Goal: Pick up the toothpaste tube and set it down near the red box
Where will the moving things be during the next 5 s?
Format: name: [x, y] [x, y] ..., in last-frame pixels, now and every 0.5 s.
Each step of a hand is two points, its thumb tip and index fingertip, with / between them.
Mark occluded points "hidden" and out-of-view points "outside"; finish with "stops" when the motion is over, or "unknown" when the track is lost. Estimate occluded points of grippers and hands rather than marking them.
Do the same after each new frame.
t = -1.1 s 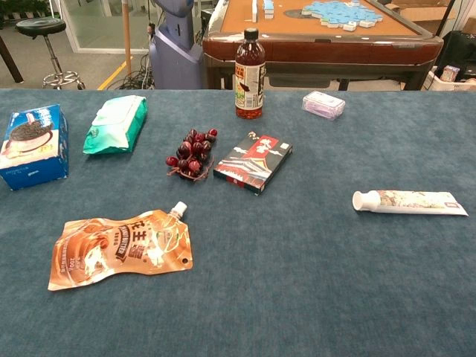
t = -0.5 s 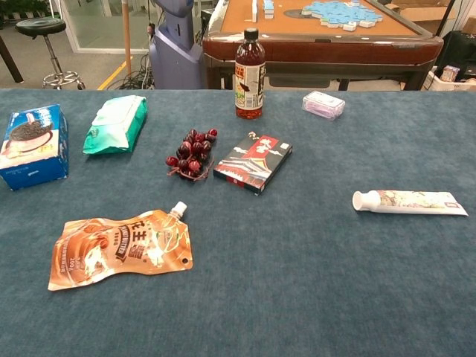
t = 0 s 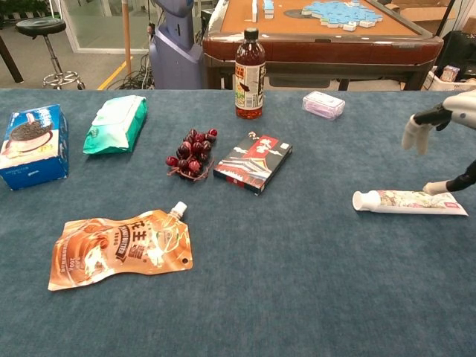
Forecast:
white floral toothpaste tube: [409, 202] [409, 202] [409, 202] [411, 202] [413, 200] [392, 181] [344, 155] [294, 147] [268, 152] [266, 150] [260, 143]
left robot hand: outside outside outside outside outside outside [31, 167]/[93, 113] [93, 188]/[167, 137] [120, 203]/[196, 158] [123, 212]/[198, 172] [124, 219]/[197, 181]
right robot hand: [425, 189]/[406, 147] [400, 207]/[383, 173] [398, 213]/[385, 185] [399, 212]/[388, 189] [396, 207]/[388, 187] [369, 190]/[358, 171] [321, 169]/[307, 150] [271, 162]/[256, 142] [247, 167]/[231, 147] [241, 169]/[226, 149] [236, 166]/[222, 147]

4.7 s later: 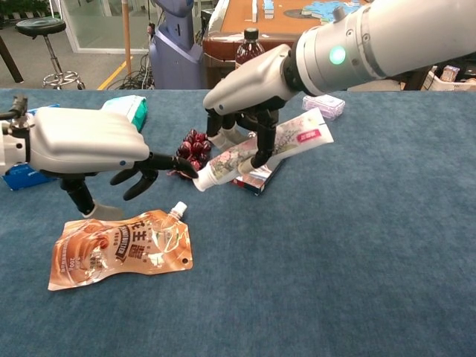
white floral toothpaste tube: [266, 148] [257, 140] [248, 134] [242, 128] [238, 125] [241, 121] [268, 115] [277, 139] [270, 166] [247, 194] [234, 208]
left robot hand: [122, 215]/[196, 176] [125, 222]/[198, 184] [130, 221]/[201, 183] [131, 221]/[198, 186] [130, 222]/[191, 194] [128, 220]/[189, 189] [99, 203]/[163, 165] [67, 179]/[129, 139] [55, 169]/[116, 127] [56, 167]/[115, 125] [31, 154]/[85, 108]
right robot hand: [240, 169]/[225, 149] [233, 164]/[220, 145] [228, 159]/[216, 139] [222, 153]/[210, 133] [214, 148]/[202, 128] [213, 144]/[203, 123] [237, 134]/[233, 111] [252, 149]/[253, 125] [259, 176]/[262, 149] [263, 190]/[243, 144] [325, 153]/[290, 90]

